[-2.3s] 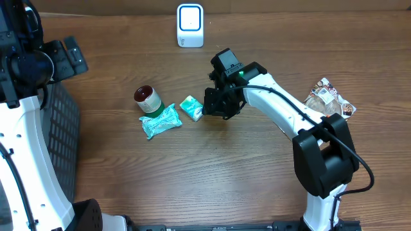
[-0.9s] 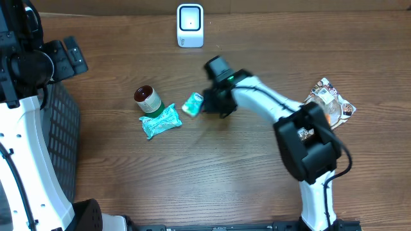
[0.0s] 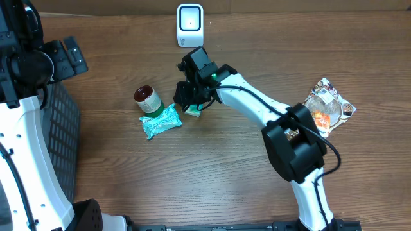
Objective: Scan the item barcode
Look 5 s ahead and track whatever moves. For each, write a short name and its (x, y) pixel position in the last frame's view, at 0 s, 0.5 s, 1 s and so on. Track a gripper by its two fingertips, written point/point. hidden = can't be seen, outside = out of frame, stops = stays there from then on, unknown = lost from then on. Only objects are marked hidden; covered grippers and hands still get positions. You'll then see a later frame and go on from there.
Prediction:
small teal tissue pack: (195, 104) hidden (207, 103) (205, 102) (203, 101) (199, 107) (209, 80) (203, 68) (197, 56) (193, 47) hidden
robot's right gripper: (178, 101)/(184, 100) (191, 113)/(198, 112) (218, 87)/(227, 87) (215, 106)/(224, 106) (211, 107)/(217, 107) (208, 112)/(208, 112) (217, 88)/(217, 88) (209, 68)/(209, 68) (206, 47)/(206, 47) (205, 66)/(205, 66) (221, 39)/(221, 39)

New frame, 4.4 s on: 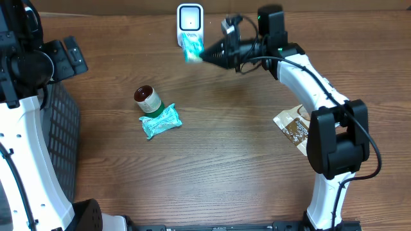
small teal tissue pack: (193, 47) hidden hidden hidden hidden hidden hidden hidden (236, 37) (302, 88) hidden
robot's right gripper: (203, 59)/(203, 59) (221, 52)/(221, 52) (213, 2)/(213, 1) (213, 19)/(213, 19) (207, 20)/(208, 20) (205, 21)/(205, 21) (205, 27)/(205, 27) (200, 35)/(200, 35) (259, 51)/(259, 51) (317, 109)/(317, 109) (304, 108)/(323, 118)

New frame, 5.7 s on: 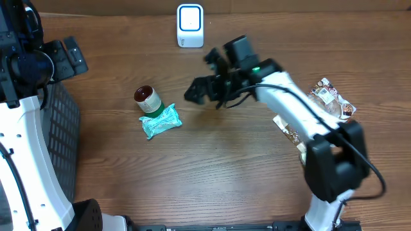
teal wipes packet: (161, 122) (160, 125) (160, 128) (171, 121) (200, 98) (229, 75) (221, 29) (207, 3) (199, 5) (206, 6) (204, 7)
robot's right gripper: (186, 99)/(207, 96) (173, 114)/(192, 112) (164, 129)/(166, 129) (193, 121)/(194, 121) (233, 78)/(233, 78) (245, 77)/(245, 77) (233, 20)/(234, 20) outside (208, 10)/(208, 10) (212, 7)/(212, 7) (207, 8)/(207, 7)

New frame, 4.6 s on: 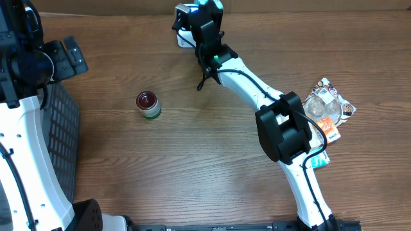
teal wipes packet: (207, 6) (203, 8) (242, 24) (309, 49) (337, 87) (340, 126) (347, 134) stops
jar with green lid: (148, 105) (148, 105) (148, 105) (148, 105) (148, 105) (148, 105) (148, 105) (148, 105) (148, 105) (148, 105) (163, 100)
small orange packet: (326, 130) (326, 130) (326, 130) (326, 130) (328, 134) (330, 140) (332, 146) hidden (332, 146) stops
robot's right gripper: (213, 5)/(213, 5) (207, 8)/(207, 7) (209, 0)/outside (329, 52)/(330, 52) (351, 100)/(351, 100) (336, 114)/(356, 127) (276, 74)/(300, 80) (159, 78)/(186, 66) (133, 101)/(158, 85) (136, 110)/(159, 94) (154, 107)/(171, 96)

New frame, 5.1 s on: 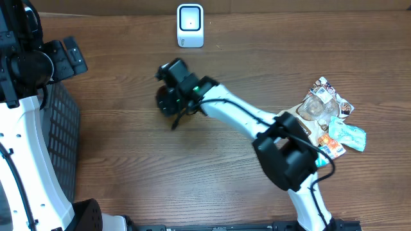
jar with green lid: (167, 99) (204, 110) (206, 107) (207, 104) (209, 101) (210, 104) (213, 109) (215, 114) stops
robot's right gripper: (164, 104)/(181, 95) (195, 111)/(213, 103) (197, 101)/(221, 99) (199, 95)/(229, 92) (198, 89)/(227, 96) (202, 95)/(225, 102) (205, 104)/(222, 97) (207, 121)/(220, 97) (210, 113)/(234, 99) (201, 112)/(227, 101) (203, 114)/(225, 105)

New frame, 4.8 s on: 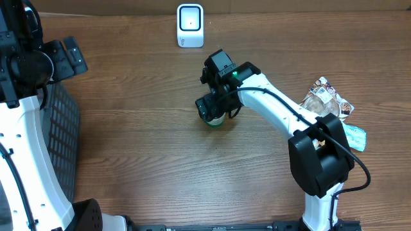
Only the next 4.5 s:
jar with green lid: (215, 113) (215, 114) (216, 115) (210, 99) (197, 59) (192, 40) (187, 18) (182, 2) hidden (196, 10)
robot's right gripper: (203, 116)/(227, 105) (205, 112)/(223, 106) (206, 116)/(225, 108) (204, 118)/(221, 113) (196, 49)/(205, 58) (196, 24)/(201, 41) (190, 25)/(206, 30) (181, 1)/outside (189, 18)/(202, 6) (193, 21)/(202, 8)

